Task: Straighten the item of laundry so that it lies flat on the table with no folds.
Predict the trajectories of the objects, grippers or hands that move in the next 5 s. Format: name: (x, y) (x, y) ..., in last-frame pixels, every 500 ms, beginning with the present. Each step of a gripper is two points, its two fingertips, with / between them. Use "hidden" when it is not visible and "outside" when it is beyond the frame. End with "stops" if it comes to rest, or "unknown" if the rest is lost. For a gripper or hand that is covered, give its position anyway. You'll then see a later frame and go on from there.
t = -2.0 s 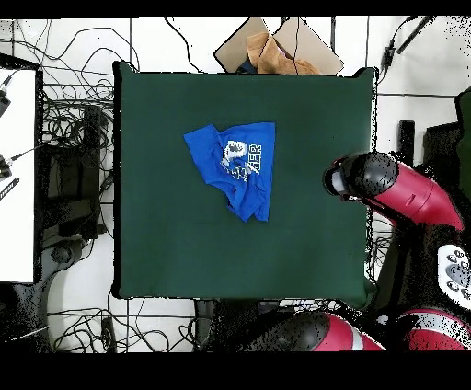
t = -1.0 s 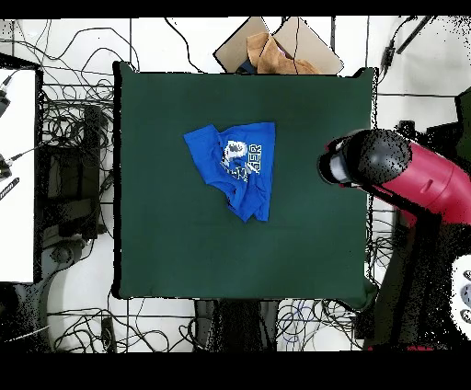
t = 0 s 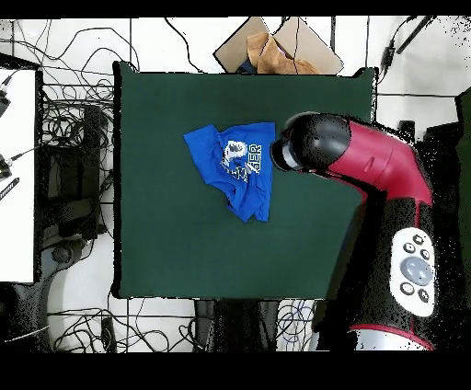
gripper: (303, 152)/(303, 152) (289, 155)/(289, 155) (280, 158)/(280, 158) (266, 157)/(266, 157) (262, 159)/(262, 159) (256, 161)/(256, 161) (244, 173)/(244, 173) (235, 175)/(235, 175) (231, 178)/(231, 178) (227, 197)/(227, 197) (228, 202)/(228, 202)

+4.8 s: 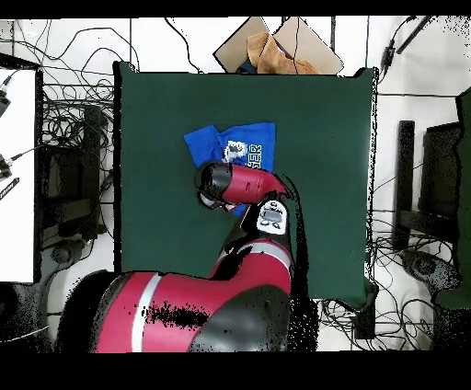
gripper: (228, 202)/(228, 202) (228, 201)/(228, 201) (226, 202)/(226, 202) (206, 211)/(206, 211) (162, 241)/(162, 241) (176, 255)/(176, 255) (208, 218)/(208, 218) (238, 179)/(238, 179) (265, 166)/(265, 166) (266, 181)/(266, 181) (258, 184)/(258, 184)

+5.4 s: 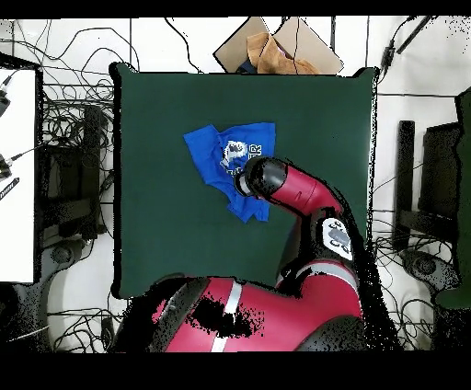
blue printed T-shirt: (237, 166) (237, 166) (237, 166) (236, 167) (236, 167) (235, 168) (229, 178) (219, 191) (216, 196) stops
gripper: (256, 184)/(256, 184) (253, 184)/(253, 184) (242, 192)/(242, 192) (235, 199)/(235, 199) (235, 198)/(235, 198) (232, 199)/(232, 199) (206, 215)/(206, 215) (175, 247)/(175, 247) (166, 259)/(166, 259) (160, 270)/(160, 270) (189, 241)/(189, 241)

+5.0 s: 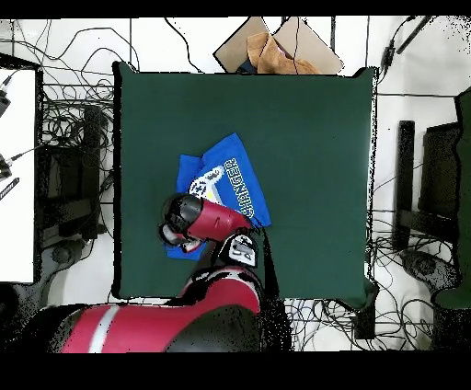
gripper: (189, 241)/(189, 241) (218, 199)/(218, 199) (242, 176)/(242, 176) (246, 178)/(246, 178) (247, 180)/(247, 180) (256, 181)/(256, 181) (268, 193)/(268, 193) (257, 207)/(257, 207) (246, 214)/(246, 214) stops

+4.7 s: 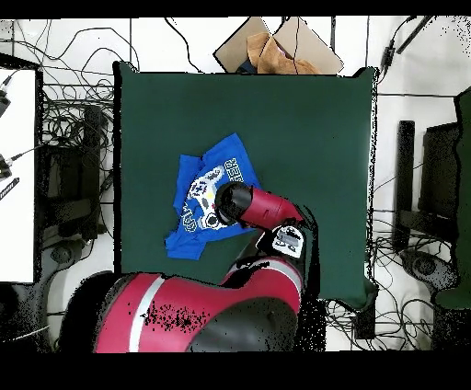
blue printed T-shirt: (216, 196) (218, 196) (222, 196) (225, 196) stops
gripper: (247, 216)/(247, 216) (251, 215)/(251, 215) (267, 210)/(267, 210) (283, 209)/(283, 209) (291, 209)/(291, 209) (305, 212)/(305, 212) (315, 212)/(315, 212) (316, 207)/(316, 207) (306, 204)/(306, 204) (291, 189)/(291, 189) (281, 182)/(281, 182)

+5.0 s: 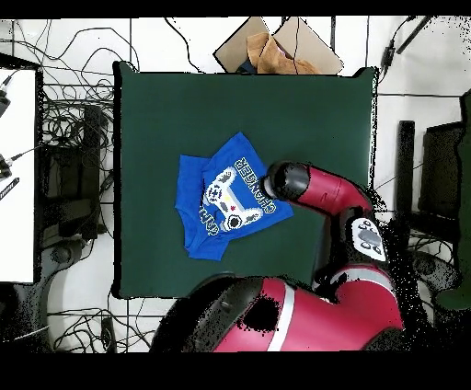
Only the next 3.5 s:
blue printed T-shirt: (227, 196) (227, 196) (227, 196) (227, 196) (229, 195) (235, 194) (241, 192) (244, 191)
gripper: (281, 182)/(281, 182) (262, 195)/(262, 195) (250, 202)/(250, 202) (252, 201)/(252, 201) (254, 199)/(254, 199) (267, 196)/(267, 196) (280, 191)/(280, 191) (284, 189)/(284, 189)

